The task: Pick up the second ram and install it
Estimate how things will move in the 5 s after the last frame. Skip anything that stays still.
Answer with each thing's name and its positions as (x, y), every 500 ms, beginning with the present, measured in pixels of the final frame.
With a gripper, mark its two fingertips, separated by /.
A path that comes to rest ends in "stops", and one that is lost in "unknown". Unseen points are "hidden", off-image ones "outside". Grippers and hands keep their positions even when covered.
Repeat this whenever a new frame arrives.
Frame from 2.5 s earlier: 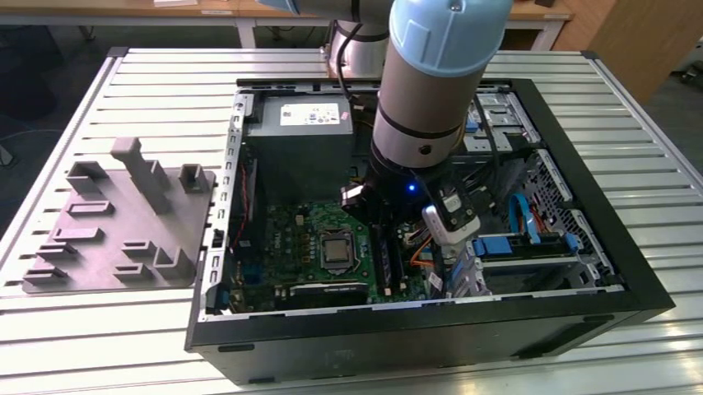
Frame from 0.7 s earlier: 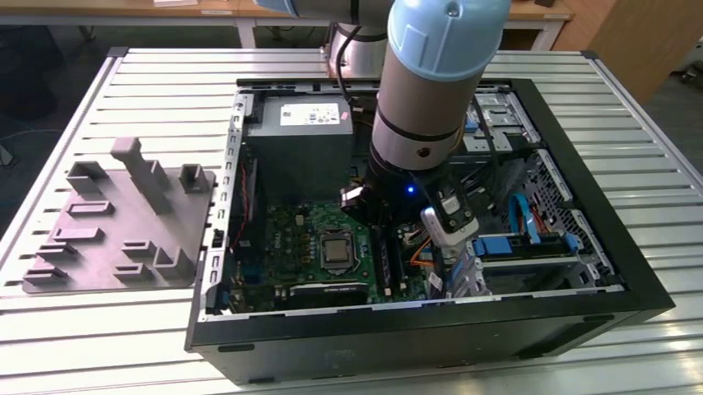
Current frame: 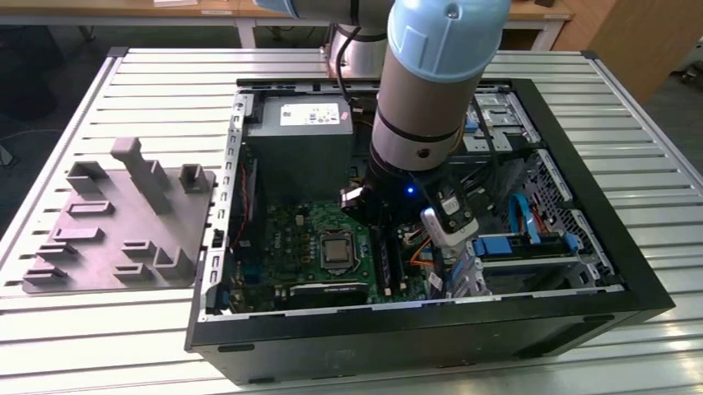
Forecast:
gripper: (388, 241)/(387, 241) (388, 241)/(387, 241) (388, 242)/(387, 242) (388, 242)/(387, 242) (388, 243)/(386, 243) (388, 243)/(386, 243) (388, 243)/(386, 243) (392, 243)/(382, 243) (393, 238)/(382, 239) (395, 230)/(384, 230) (396, 222)/(385, 223)

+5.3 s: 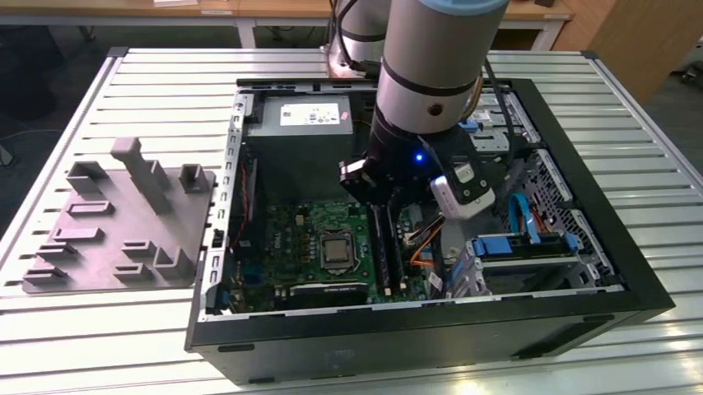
gripper: (396, 222)/(385, 223) (396, 223)/(385, 223) (396, 223)/(385, 223) (393, 223)/(388, 223) (391, 222)/(391, 222) (390, 218)/(389, 218) (388, 214)/(388, 214) (387, 209)/(387, 209) stops

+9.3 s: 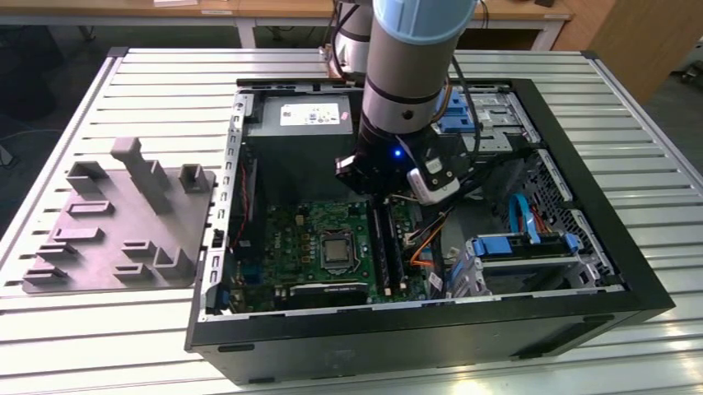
gripper: (380, 210)/(380, 210) (380, 210)/(380, 210) (380, 211)/(380, 211) (380, 211)/(379, 211) (380, 209)/(380, 209) (380, 205)/(380, 205) (381, 202)/(381, 202) (381, 205)/(381, 205) (383, 214)/(383, 214) (385, 224)/(385, 224) (386, 233)/(386, 233)

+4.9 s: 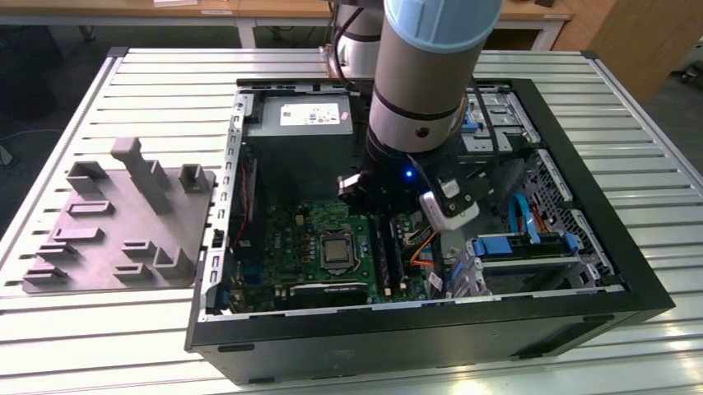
gripper: (386, 232)/(386, 232) (388, 240)/(387, 240) (388, 244)/(388, 244) (389, 250)/(389, 250) (389, 254)/(389, 254) (389, 257)/(389, 257) stops

